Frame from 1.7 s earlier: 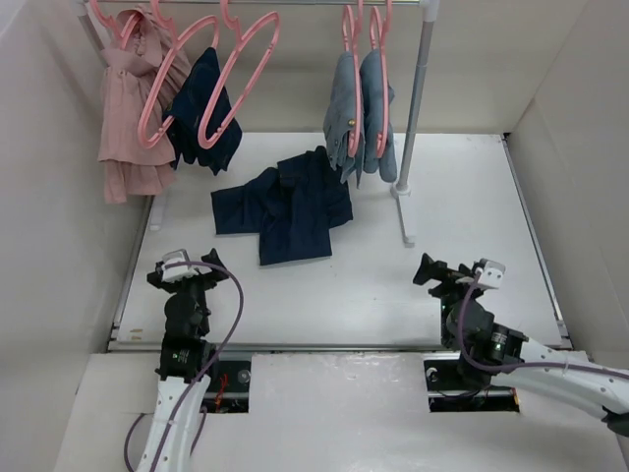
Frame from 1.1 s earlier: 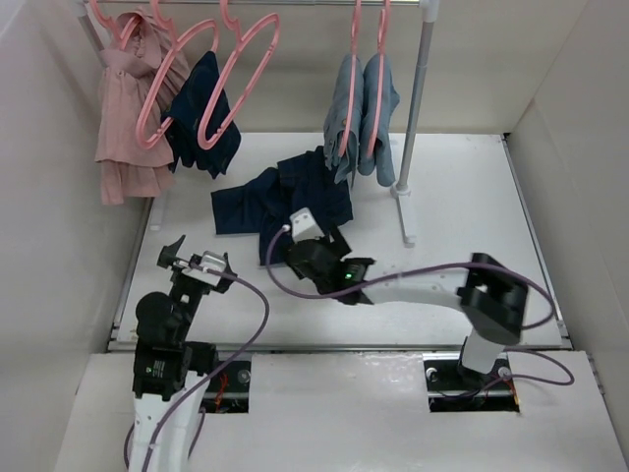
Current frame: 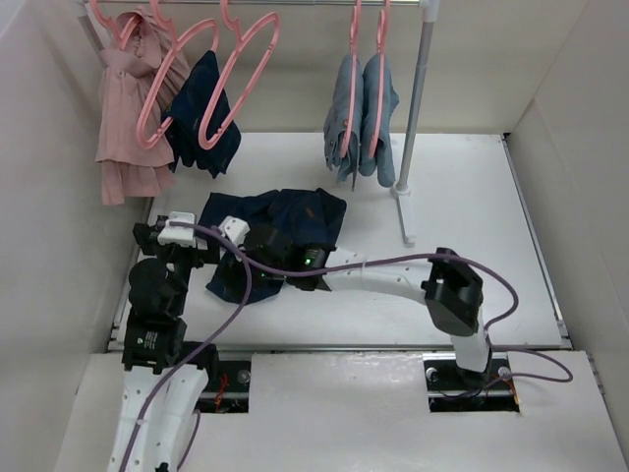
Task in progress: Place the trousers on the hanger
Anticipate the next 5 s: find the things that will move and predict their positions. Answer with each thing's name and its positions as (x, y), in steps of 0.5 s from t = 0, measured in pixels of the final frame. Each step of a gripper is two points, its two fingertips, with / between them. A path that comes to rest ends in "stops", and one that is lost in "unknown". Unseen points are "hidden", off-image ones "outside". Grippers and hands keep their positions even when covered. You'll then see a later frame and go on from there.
dark blue denim trousers: (272, 236) (272, 238) (272, 241) (272, 242) (272, 242) (277, 245) (288, 251) (299, 260) (311, 270) (314, 272) (312, 251)
robot's left gripper: (165, 220)/(211, 225) (207, 240)/(239, 259) (235, 251)/(257, 272) (255, 279)/(256, 281) (247, 297)/(247, 299) (246, 291)/(246, 294) (224, 208)/(225, 209) (267, 239)/(267, 241) (259, 254)/(269, 290) (268, 271)/(282, 302) (264, 281)/(265, 282)
robot's right gripper: (227, 293)/(246, 264) (287, 239)/(316, 232) (323, 263)/(323, 263) (331, 272)/(362, 266) (270, 206)/(303, 209) (310, 229)/(310, 229) (350, 177)/(351, 177) (378, 259)/(379, 259) (410, 264)/(437, 286) (407, 253)/(432, 273) (422, 264)/(422, 264)

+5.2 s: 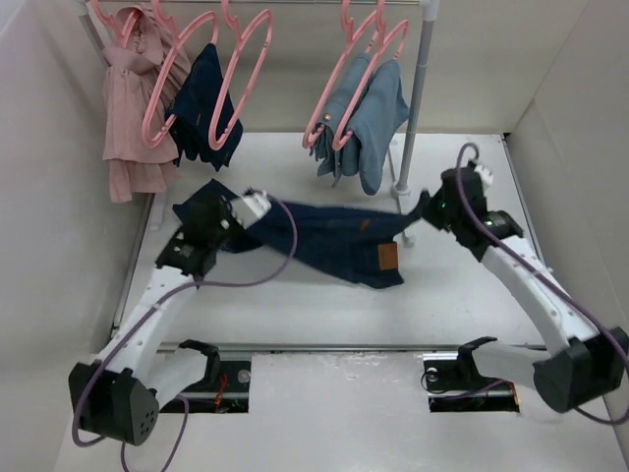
dark blue denim trousers: (310, 235) (346, 242) (366, 258) (370, 262) (377, 245) (368, 238) (346, 245) (344, 246) (341, 238) (341, 264) (342, 287)
robot's left gripper: (221, 217)/(222, 219) (221, 213)/(233, 252) (269, 276)/(275, 312) (294, 310)/(293, 328) (243, 240)/(244, 241) (235, 194)/(235, 196) (235, 263)/(236, 297) (180, 272)/(188, 298) (158, 294)/(159, 296) (139, 304)/(140, 306) (132, 267)/(143, 285)
robot's right gripper: (425, 209)/(425, 209) (481, 181)/(481, 181) (497, 187)/(497, 187) (500, 188)/(500, 188) (492, 185)/(492, 185) (476, 180)/(476, 180) (483, 186)/(483, 186) (481, 181)/(481, 181) (494, 152)/(494, 152) (516, 274)/(516, 286) (548, 248)/(554, 286)

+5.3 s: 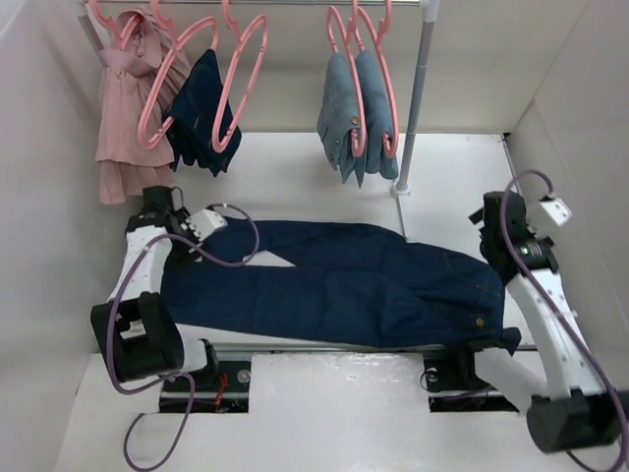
dark blue denim trousers: (342, 287) (342, 287) (342, 287) (342, 287) (342, 287) (342, 287) (342, 287) (352, 267) (356, 259) (344, 271) (336, 276)
robot's left gripper: (171, 242)/(184, 262) (205, 238)/(222, 260) (213, 238)/(229, 256) (210, 234)/(227, 253) (245, 236)/(259, 262) (227, 232)/(244, 253) (219, 245)/(220, 247) (210, 193)/(211, 194) (187, 185)/(188, 186) (177, 244)/(178, 246) (167, 291)/(188, 321)
robot's right gripper: (488, 217)/(512, 246) (474, 230)/(497, 254) (471, 249)/(479, 257) (481, 229)/(481, 229) (488, 204)/(510, 228) (480, 241)/(500, 265) (484, 247)/(484, 247) (502, 203)/(502, 203) (519, 180)/(519, 180) (515, 210)/(515, 210) (500, 235)/(512, 266)

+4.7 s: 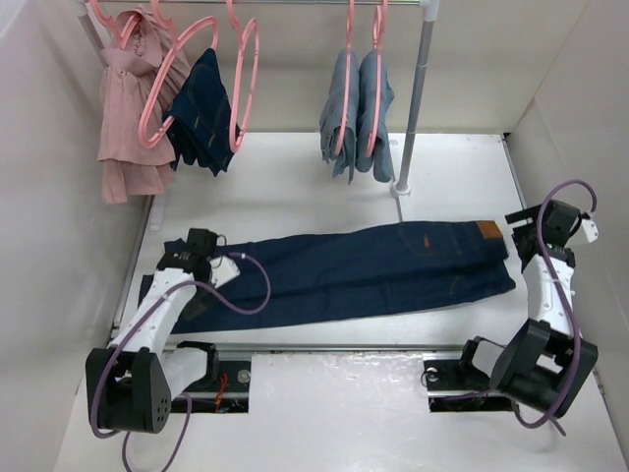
dark blue denim trousers: (336, 276) (336, 276) (336, 276) (336, 275) (357, 265) (358, 263) (355, 263) (351, 264) (347, 264) (342, 271) (342, 271)
robot's left gripper: (167, 284)/(182, 310) (170, 293)/(194, 320) (183, 301)/(190, 308) (186, 298)/(187, 299) (190, 276)/(209, 303) (220, 288)/(228, 311) (217, 287)/(217, 289) (192, 256)/(193, 257) (173, 235)/(174, 237) (187, 314)/(190, 335) (165, 294)/(185, 319)
robot's right gripper: (512, 220)/(524, 249) (488, 239)/(501, 269) (472, 254)/(480, 276) (474, 260)/(474, 260) (502, 187)/(502, 187) (491, 180)/(491, 180) (496, 179)/(496, 179) (496, 184)/(496, 184) (490, 190)/(490, 190) (492, 218)/(492, 218) (485, 232)/(497, 261)

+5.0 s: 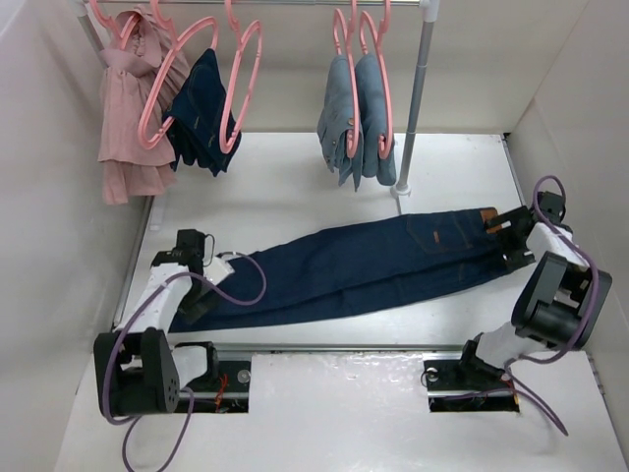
dark blue denim trousers: (342, 271) (342, 270) (354, 254) (359, 252) (359, 252) (359, 252) (359, 254) stops
robot's left gripper: (165, 294)/(185, 319) (155, 321)/(167, 336) (176, 274)/(178, 275) (185, 270)/(197, 281) (184, 254)/(210, 259) (204, 255)/(205, 255) (188, 237)/(189, 237) (165, 256)/(198, 272) (167, 254)/(176, 255) (167, 254)/(185, 252) (183, 247)/(184, 247)
robot's right gripper: (485, 232)/(497, 261) (487, 246)/(489, 251) (505, 225)/(505, 225) (519, 228)/(519, 228) (522, 224)/(522, 224) (521, 223)/(521, 223) (518, 225)/(518, 225) (518, 225)/(518, 225) (515, 229)/(515, 229) (519, 228)/(519, 228) (524, 228)/(524, 228)

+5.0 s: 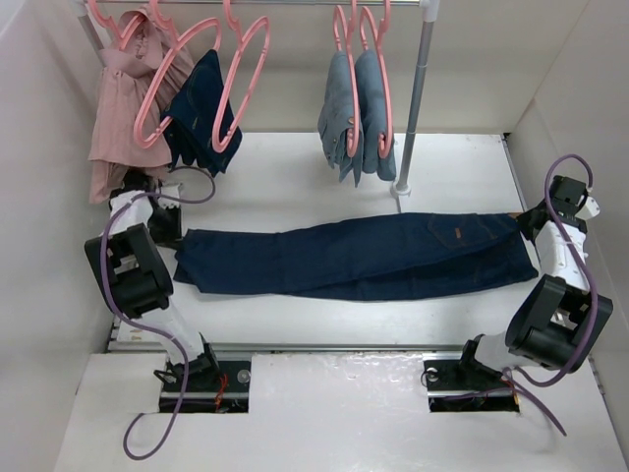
robot's left gripper: (183, 247)/(184, 247) (231, 246)/(241, 252) (248, 236)/(268, 259) (213, 240)/(236, 259) (198, 257)/(212, 264) (198, 263)/(211, 268) (202, 263)/(209, 266) (186, 255)/(188, 256) (159, 280)/(161, 280) stops
robot's right gripper: (524, 228)/(524, 228) (524, 228)/(524, 228) (524, 228)/(524, 228) (523, 224)/(523, 224) (521, 221)/(521, 221) (518, 222)/(518, 222) (518, 222)/(518, 222) (521, 222)/(521, 222) (518, 222)/(518, 222) (507, 218)/(524, 247) (493, 246)/(502, 269)

